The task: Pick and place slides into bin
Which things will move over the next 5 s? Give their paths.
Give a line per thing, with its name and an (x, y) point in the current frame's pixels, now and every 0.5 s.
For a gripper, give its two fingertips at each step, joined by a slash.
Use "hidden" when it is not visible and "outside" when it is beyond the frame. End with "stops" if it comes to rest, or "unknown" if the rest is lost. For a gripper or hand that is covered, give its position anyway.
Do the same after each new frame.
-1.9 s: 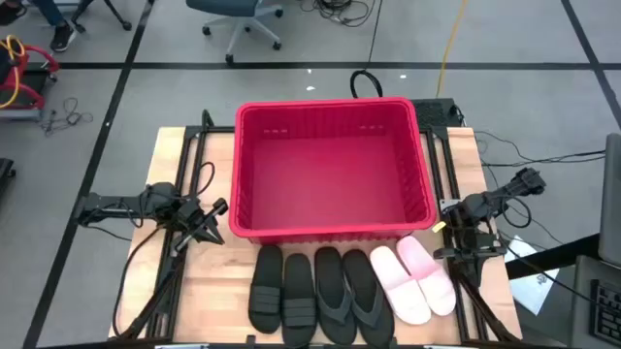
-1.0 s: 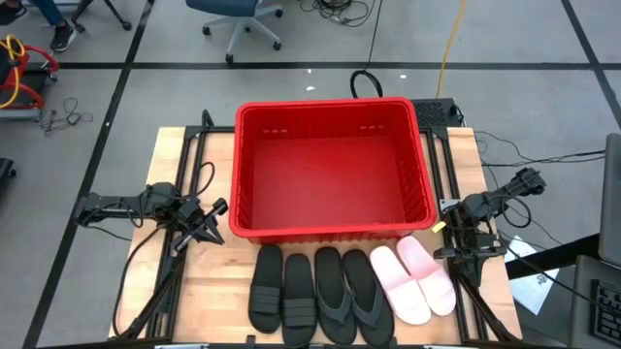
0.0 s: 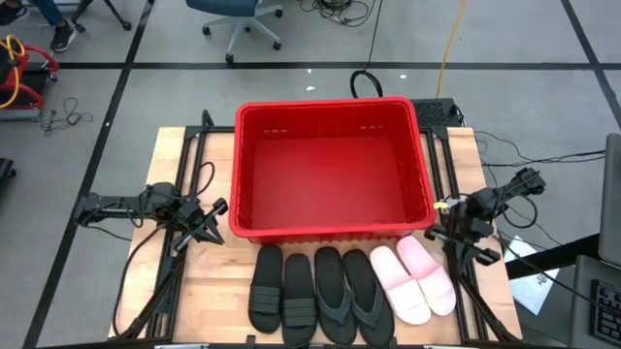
robot's left gripper: (223, 244)/(222, 245) (223, 244)/(222, 245) (223, 244)/(222, 245) (223, 244)/(222, 245) (216, 220)/(215, 222) (221, 213)/(220, 214) (225, 207)/(223, 209) (220, 203)/(219, 204) (227, 187)/(226, 189) (232, 179)/(231, 181) (240, 187)/(240, 187)
robot's right gripper: (454, 276)/(454, 276) (451, 277)/(451, 277) (451, 277)/(451, 277) (451, 277)/(451, 277) (451, 276)/(451, 276) (469, 267)/(469, 267) (460, 243)/(460, 243) (451, 217)/(451, 217) (450, 218)/(450, 218) (447, 216)/(447, 216) (440, 196)/(440, 196)

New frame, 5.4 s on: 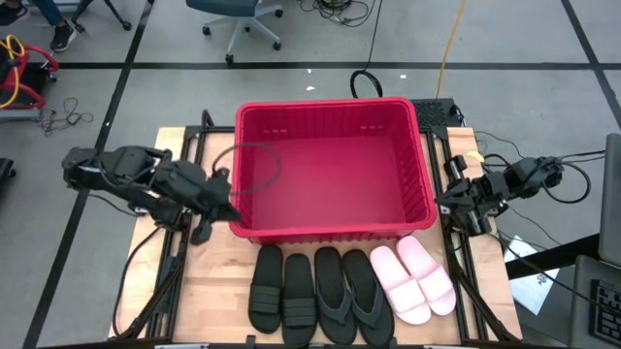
robot's left gripper: (243, 222)/(243, 222) (232, 266)/(232, 266) (225, 291)/(225, 291) (234, 300)/(234, 300) (241, 288)/(240, 294) (245, 278)/(245, 288) (253, 284)/(253, 293) (256, 281)/(255, 289) (257, 291)/(256, 299) (257, 295)/(256, 303) (255, 297)/(254, 305)
robot's right gripper: (435, 201)/(435, 201) (436, 211)/(436, 211) (436, 211)/(436, 211) (435, 211)/(435, 211) (435, 211)/(435, 211) (425, 214)/(425, 214) (411, 222)/(411, 222) stops

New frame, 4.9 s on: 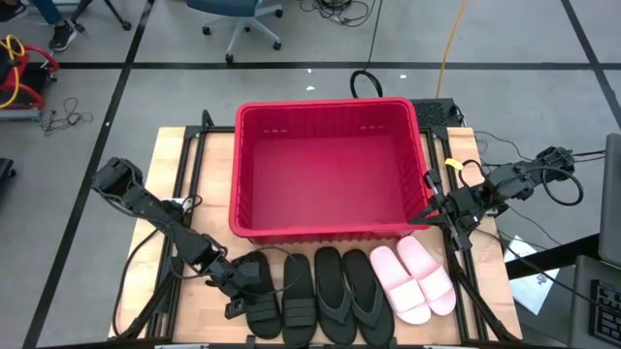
black slide sandal: (260, 295) (260, 296) (259, 298) (258, 301) (257, 301) (248, 294) (241, 259) (246, 190) (264, 156) (275, 161) (277, 170)
robot's left gripper: (255, 297)/(254, 305) (259, 306)/(258, 313) (259, 311)/(259, 312) (259, 313)/(259, 313) (255, 313)/(255, 313) (243, 304)/(243, 304) (238, 272)/(238, 272) (242, 204)/(242, 204) (272, 170)/(272, 170) (277, 172)/(277, 172) (276, 179)/(276, 179)

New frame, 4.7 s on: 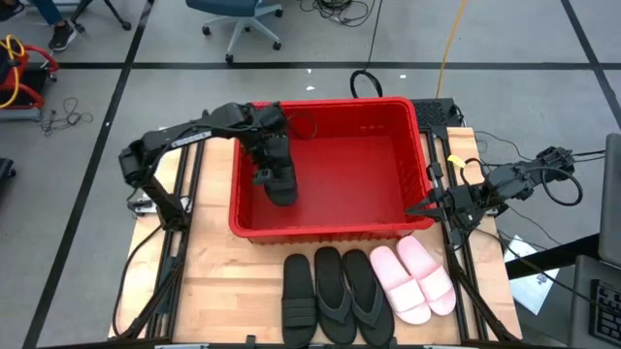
robot's left gripper: (278, 177)/(278, 177) (277, 181)/(277, 181) (277, 180)/(277, 180) (276, 178)/(276, 178) (275, 175)/(276, 180) (273, 171)/(275, 179) (267, 168)/(268, 177) (260, 223)/(258, 235) (250, 273)/(247, 286) (272, 296)/(270, 307) (281, 295)/(281, 306)
robot's right gripper: (406, 211)/(406, 211) (406, 212)/(406, 212) (406, 212)/(406, 212) (406, 212)/(406, 212) (406, 212)/(406, 212) (406, 212)/(406, 212) (406, 209)/(406, 209) (406, 210)/(406, 210) (406, 210)/(406, 210) (413, 230)/(413, 230) (416, 237)/(416, 237)

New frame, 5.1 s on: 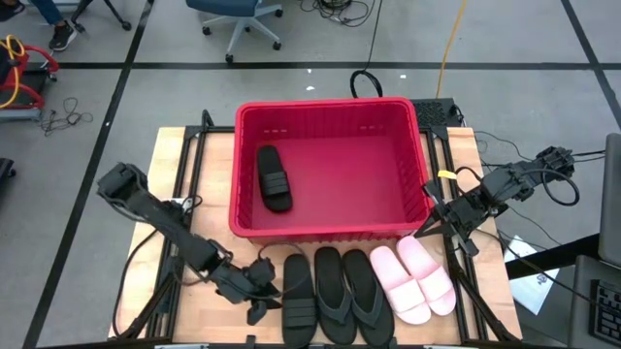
black slide sandal: (299, 301) (299, 301) (298, 301) (294, 301) (290, 301) (286, 302) (289, 300) (288, 238) (299, 170) (304, 166) (305, 167)
robot's left gripper: (282, 296)/(283, 307) (286, 294)/(288, 304) (291, 305)/(291, 315) (288, 308)/(288, 318) (288, 312)/(288, 315) (285, 315)/(285, 315) (282, 316)/(282, 316) (284, 250)/(284, 250) (296, 182)/(296, 182) (303, 175)/(303, 175) (302, 170)/(302, 170)

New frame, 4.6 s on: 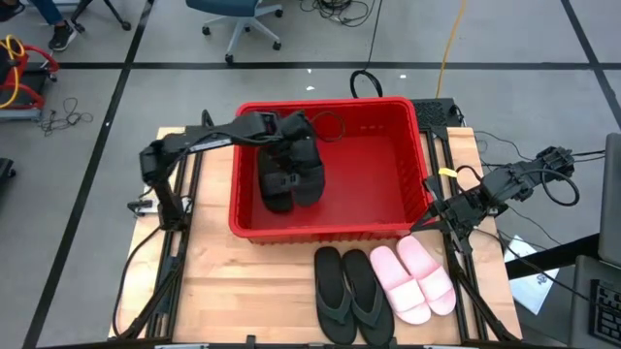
robot's left gripper: (304, 175)/(304, 175) (303, 170)/(303, 170) (308, 169)/(308, 169) (304, 174)/(305, 174) (303, 173)/(304, 177) (298, 168)/(301, 175) (289, 161)/(292, 170) (281, 193)/(283, 205) (287, 217)/(286, 231) stops
robot's right gripper: (411, 230)/(411, 230) (409, 226)/(409, 226) (408, 222)/(408, 222) (408, 221)/(408, 221) (408, 221)/(408, 221) (408, 221)/(408, 221) (411, 218)/(411, 218) (409, 219)/(409, 219) (411, 269)/(411, 269) (412, 292)/(412, 292) (399, 284)/(399, 284)

